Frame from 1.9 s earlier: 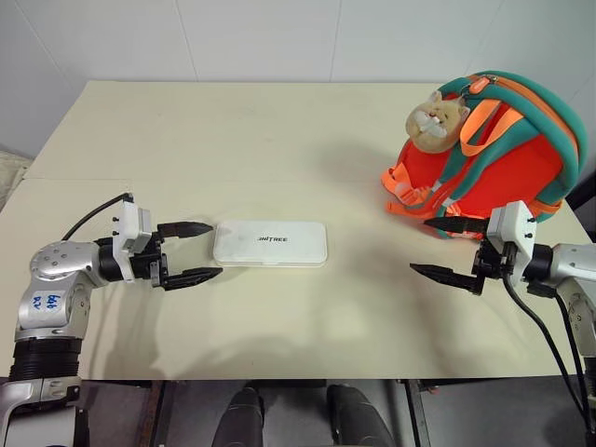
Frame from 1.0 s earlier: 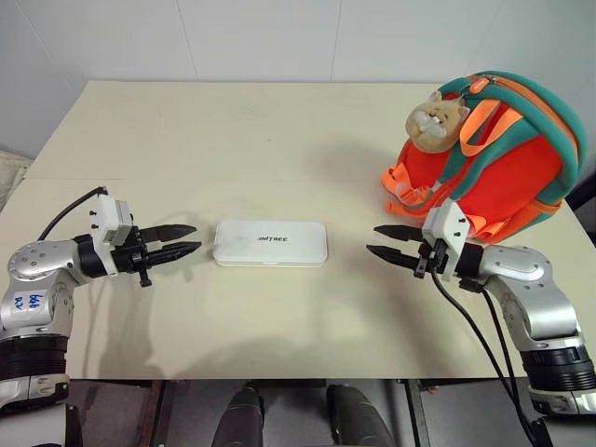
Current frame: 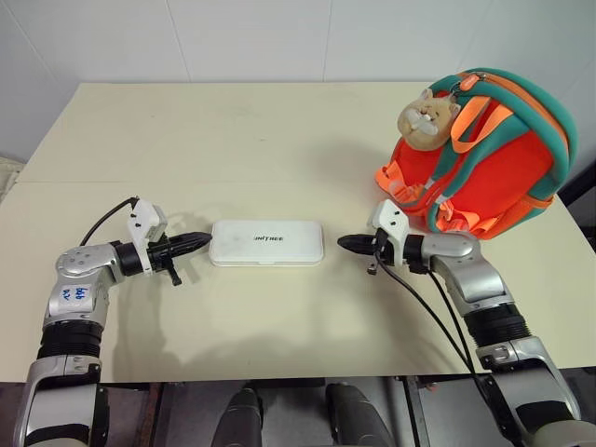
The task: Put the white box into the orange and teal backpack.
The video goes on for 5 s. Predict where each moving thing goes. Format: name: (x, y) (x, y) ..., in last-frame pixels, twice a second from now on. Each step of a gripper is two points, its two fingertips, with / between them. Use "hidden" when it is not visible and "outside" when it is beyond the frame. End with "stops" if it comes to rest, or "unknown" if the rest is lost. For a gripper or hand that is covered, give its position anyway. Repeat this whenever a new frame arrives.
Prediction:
white box: (266, 243) (267, 243) (271, 245) (275, 253) (290, 266) (295, 270) (295, 270) (295, 270) (306, 272) stops
left gripper: (211, 236)/(212, 238) (210, 237)/(210, 239) (215, 243)/(215, 246) (218, 257)/(218, 261) (231, 276)/(231, 279) (217, 263)/(226, 278) (227, 265)/(233, 267) (237, 269)/(244, 264) (256, 277)/(264, 269) (262, 279)/(271, 271) (263, 280)/(269, 274)
right gripper: (337, 240)/(337, 242) (330, 243)/(329, 244) (327, 246)/(327, 248) (332, 254)/(332, 257) (348, 264)/(348, 266) (371, 256)/(364, 274) (369, 256)/(357, 276) (367, 259)/(352, 276) (365, 257)/(347, 277) (361, 256)/(343, 277) (358, 255)/(339, 277)

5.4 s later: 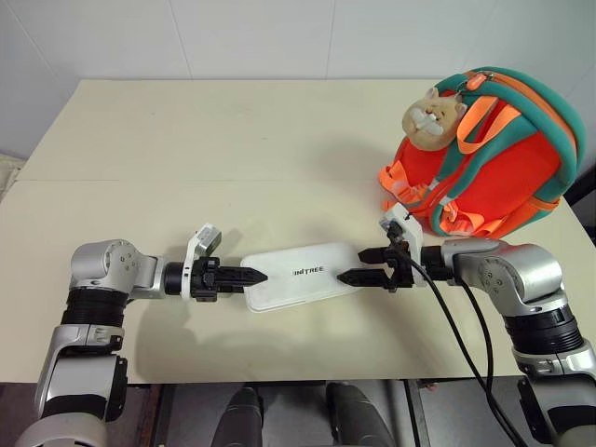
white box: (302, 277) (287, 259) (283, 248) (280, 247) (260, 235) (230, 223) (212, 207) (210, 165) (219, 162) (232, 184) (263, 193)
orange and teal backpack: (488, 154) (492, 154) (495, 154) (482, 153) (453, 153) (409, 178) (371, 217) (371, 222) (366, 221) stops
tan plush keychain: (432, 121) (436, 121) (439, 120) (422, 116) (382, 122) (340, 163) (326, 216) (333, 228) (326, 229) (319, 222) (317, 220)
left gripper: (264, 280)/(268, 277) (251, 267)/(255, 263) (248, 259)/(251, 256) (245, 259)/(249, 255) (226, 249)/(231, 245) (198, 239)/(203, 235) (175, 233)/(180, 229) (158, 210)/(163, 204) (161, 207)/(166, 206) (173, 205)/(182, 215) (213, 190)/(220, 208)
right gripper: (356, 255)/(336, 277) (443, 216)/(413, 232) (485, 171)/(449, 182) (460, 151)/(433, 157) (411, 152)/(396, 152) (384, 184)/(376, 183) (397, 236)/(391, 236) (398, 244)/(392, 246) (388, 245)/(382, 247) (384, 245)/(378, 247) (382, 247)/(375, 248)

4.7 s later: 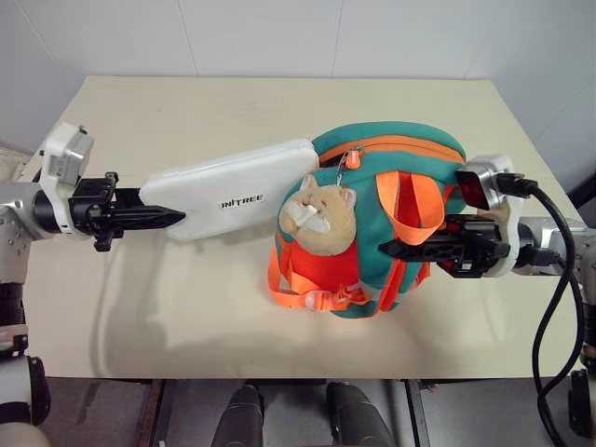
white box: (235, 190) (282, 195) (335, 207) hidden hidden hidden hidden hidden hidden hidden hidden
orange and teal backpack: (367, 217) (367, 218) (372, 226) (376, 226) (368, 227) (366, 225) (365, 224) (363, 222) (362, 221) (366, 223) (377, 227)
tan plush keychain: (318, 218) (317, 221) (310, 229) (317, 224) (308, 237) (307, 231) (311, 230) (297, 210) (265, 201) (251, 231) (258, 242)
left gripper: (175, 199)/(186, 215) (237, 183)/(242, 203) (310, 197)/(306, 215) (328, 197)/(322, 216) (325, 193)/(307, 234) (278, 170)/(269, 215) (304, 189)/(292, 240) (296, 186)/(287, 220) (261, 183)/(258, 201) (252, 215)/(249, 237) (259, 221)/(256, 264)
right gripper: (384, 245)/(377, 247) (381, 248)/(374, 250) (376, 257)/(370, 259) (377, 255)/(371, 257) (370, 256)/(363, 258) (369, 254)/(362, 256) (367, 252)/(360, 254) (365, 251)/(359, 253) (364, 252)/(357, 254) (376, 252)/(364, 266) (409, 245)/(382, 289)

